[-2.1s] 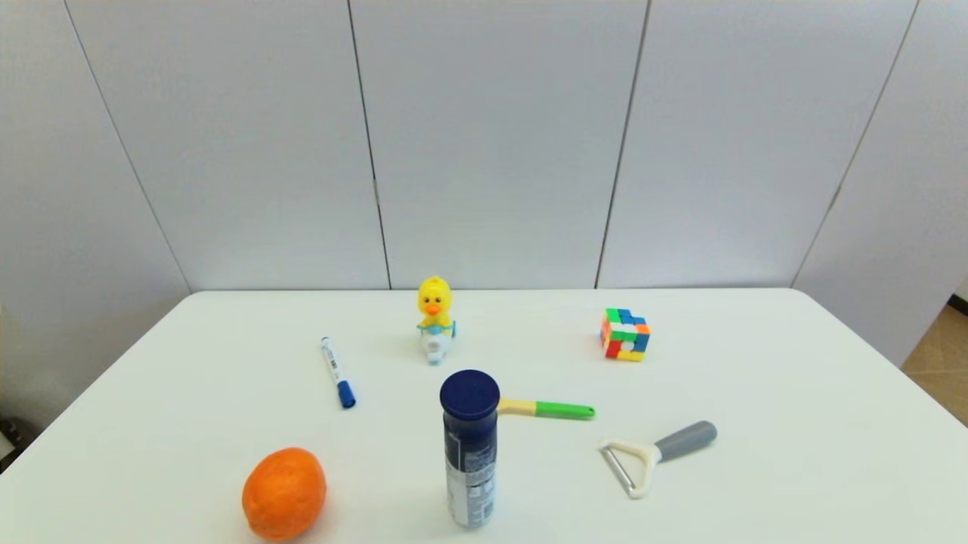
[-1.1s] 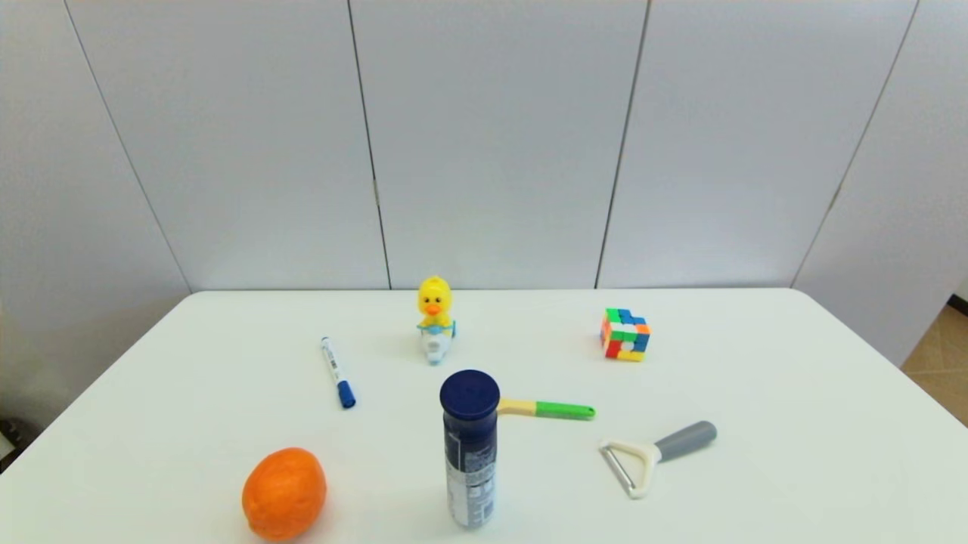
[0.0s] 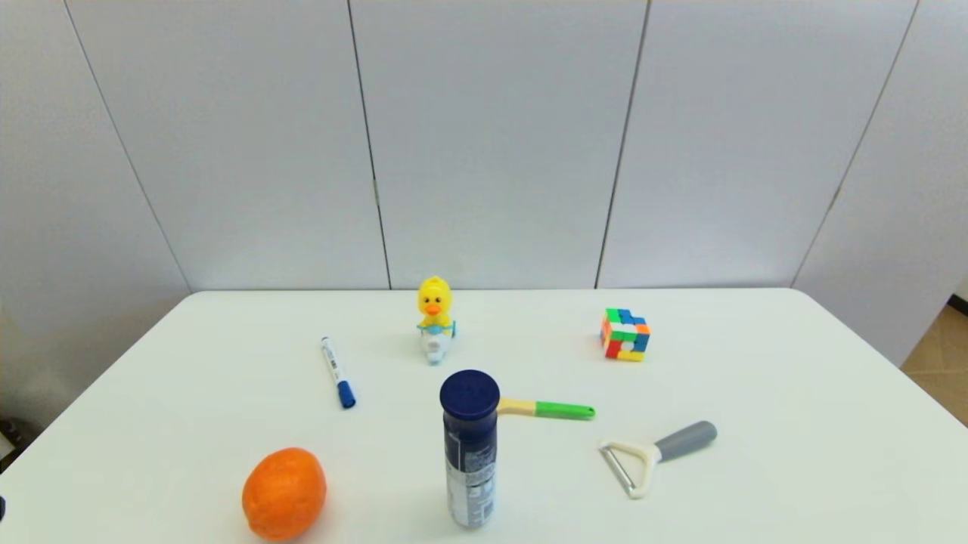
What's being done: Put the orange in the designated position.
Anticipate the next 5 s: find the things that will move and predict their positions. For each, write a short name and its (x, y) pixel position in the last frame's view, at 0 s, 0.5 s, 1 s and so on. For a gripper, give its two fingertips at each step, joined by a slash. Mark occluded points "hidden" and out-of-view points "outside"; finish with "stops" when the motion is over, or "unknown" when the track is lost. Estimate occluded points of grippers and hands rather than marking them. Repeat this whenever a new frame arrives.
robot's left gripper: outside outside (56, 270)/(158, 285) (116, 335)/(202, 354) (153, 376)/(223, 396) (169, 423)/(240, 441) (218, 426)/(286, 436) (256, 443)/(320, 456) (266, 464)/(329, 482) (277, 465)/(339, 482) (279, 478)/(341, 496)

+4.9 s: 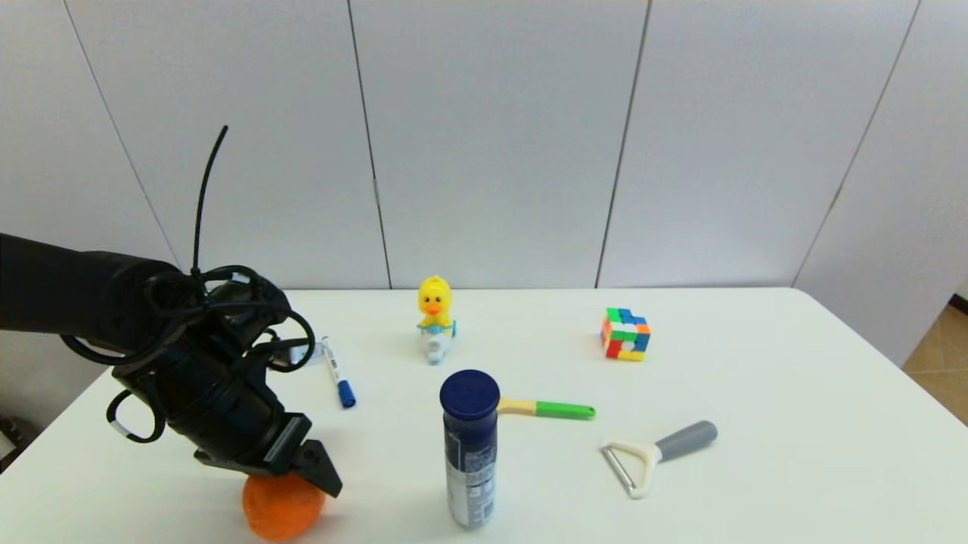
orange: (284, 494) (284, 494) (278, 495) (295, 467) (337, 412) (391, 353) (445, 300) (501, 290) (549, 297) (563, 316) (561, 314)
robot's left gripper: (280, 474)/(342, 492) (277, 486)/(339, 505) (282, 484)/(339, 502) (293, 473)/(337, 489) (341, 391)/(381, 408) (396, 306)/(435, 322) (445, 283)/(484, 299) (503, 268)/(543, 285) (547, 281)/(587, 296) (558, 302)/(597, 317) (558, 299)/(597, 314)

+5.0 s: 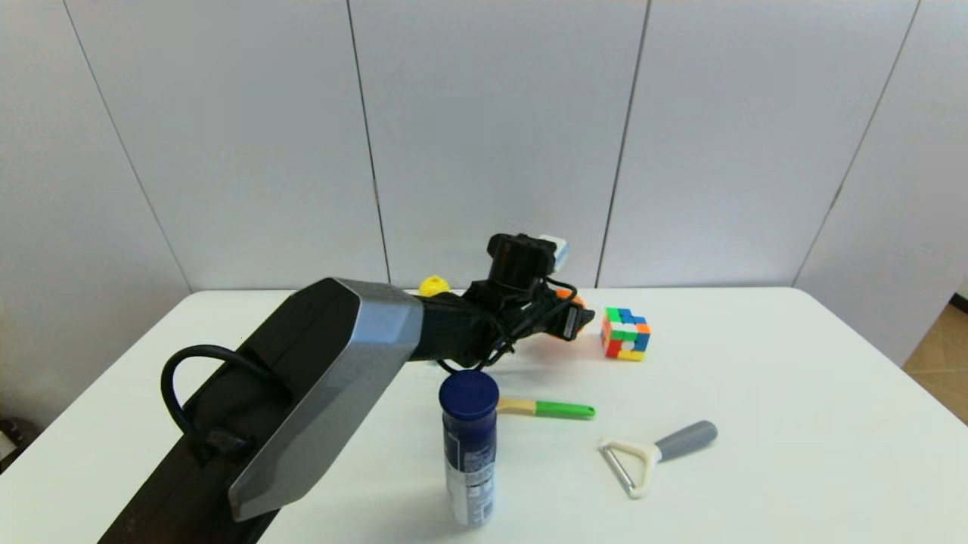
robot's left gripper: (558, 299)/(597, 314) (557, 319)/(594, 335) (555, 328)/(592, 345) (554, 323)/(591, 340) (552, 319)/(590, 335) (551, 316)/(588, 332) (551, 315)/(589, 331) (553, 309)/(591, 325) (550, 308)/(593, 326) (545, 311)/(594, 332) (540, 292)/(594, 313)

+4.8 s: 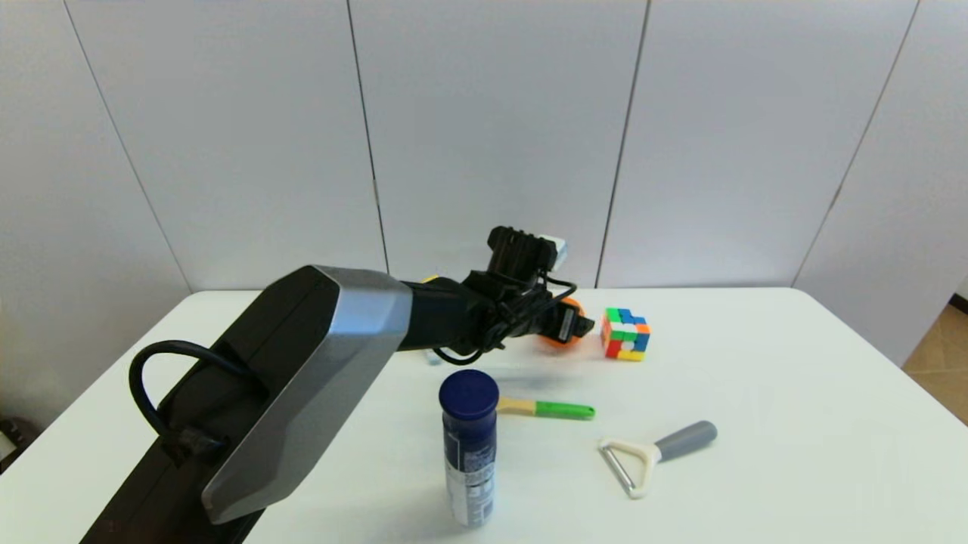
robot's left gripper: (543, 303)/(595, 324) (530, 273)/(586, 292) (494, 247)/(559, 266) (414, 248)/(489, 274) (273, 275)/(352, 318) (118, 328)/(209, 365) (13, 362)/(121, 392) outside/(62, 486) outside outside outside

